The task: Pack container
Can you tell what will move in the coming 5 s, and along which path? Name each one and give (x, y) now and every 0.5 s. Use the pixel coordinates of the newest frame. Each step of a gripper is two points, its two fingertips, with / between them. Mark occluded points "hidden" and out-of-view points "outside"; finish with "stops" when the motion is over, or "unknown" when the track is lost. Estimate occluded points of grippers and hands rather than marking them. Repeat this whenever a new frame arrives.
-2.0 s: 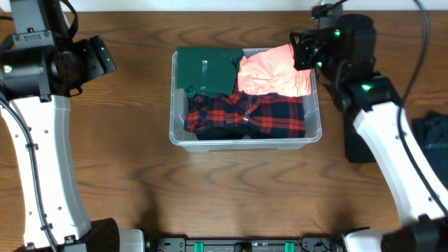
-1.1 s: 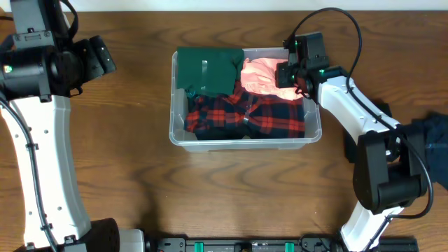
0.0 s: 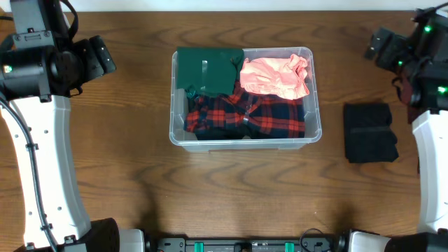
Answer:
black folded garment: (370, 133) (370, 133) (370, 133) (370, 133) (370, 130) (374, 98) (326, 66) (259, 70) (205, 90) (203, 96) (202, 102)
robot's right gripper: (377, 36)/(414, 51) (387, 104)/(415, 130) (371, 108)/(403, 122) (361, 124)/(387, 133) (374, 127)/(375, 128) (382, 89)/(382, 89) (336, 51)/(337, 51) (253, 62)/(254, 63) (209, 82)/(210, 83) (190, 81)/(219, 98) (205, 79)/(211, 78)

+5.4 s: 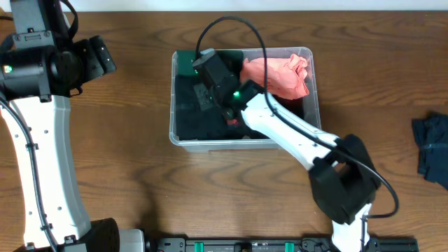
navy folded garment: (437, 149) (437, 149) hidden (437, 149) (437, 149) (437, 149) (437, 149) (437, 149) (438, 150) (421, 89) (374, 76)
robot's right gripper: (206, 87)/(206, 87) (205, 85)/(207, 84) (270, 63)/(312, 60) (410, 88)/(438, 122) (427, 126)/outside outside outside outside outside outside (363, 57)/(363, 57)

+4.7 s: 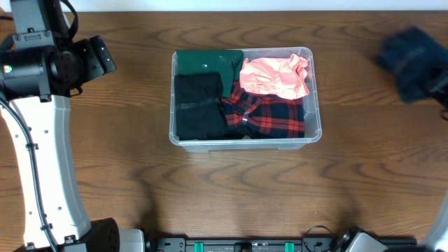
navy folded garment: (414, 64) (346, 84) (278, 103) (272, 113) (274, 115) stops
robot's right gripper: (428, 66)/(428, 66) (322, 64)/(322, 64) (278, 95)/(278, 95) (282, 96)/(294, 96) (277, 85)/(277, 85) (251, 116)/(251, 116) (246, 106)/(261, 100) (315, 66)/(358, 59) (333, 101)/(379, 96) (341, 81)/(390, 74) (328, 124)/(370, 117)

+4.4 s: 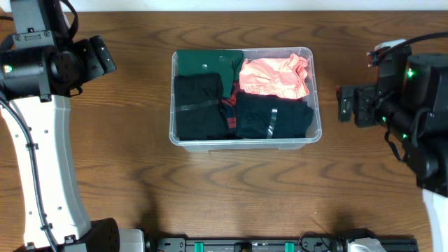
robot's left gripper: (58, 73)/(102, 57) (58, 73)/(102, 57) (58, 73)/(102, 57) (58, 73)/(102, 57) (58, 73)/(102, 57) (58, 73)/(102, 57) (58, 73)/(102, 57) (49, 32)/(101, 16) (92, 91)/(136, 86) (115, 124)/(152, 125) (122, 133)/(158, 134)
robot's right gripper: (339, 86)/(388, 80) (333, 116)/(377, 109) (321, 139)/(360, 133) (322, 143)/(361, 137) (333, 140)/(373, 140) stops

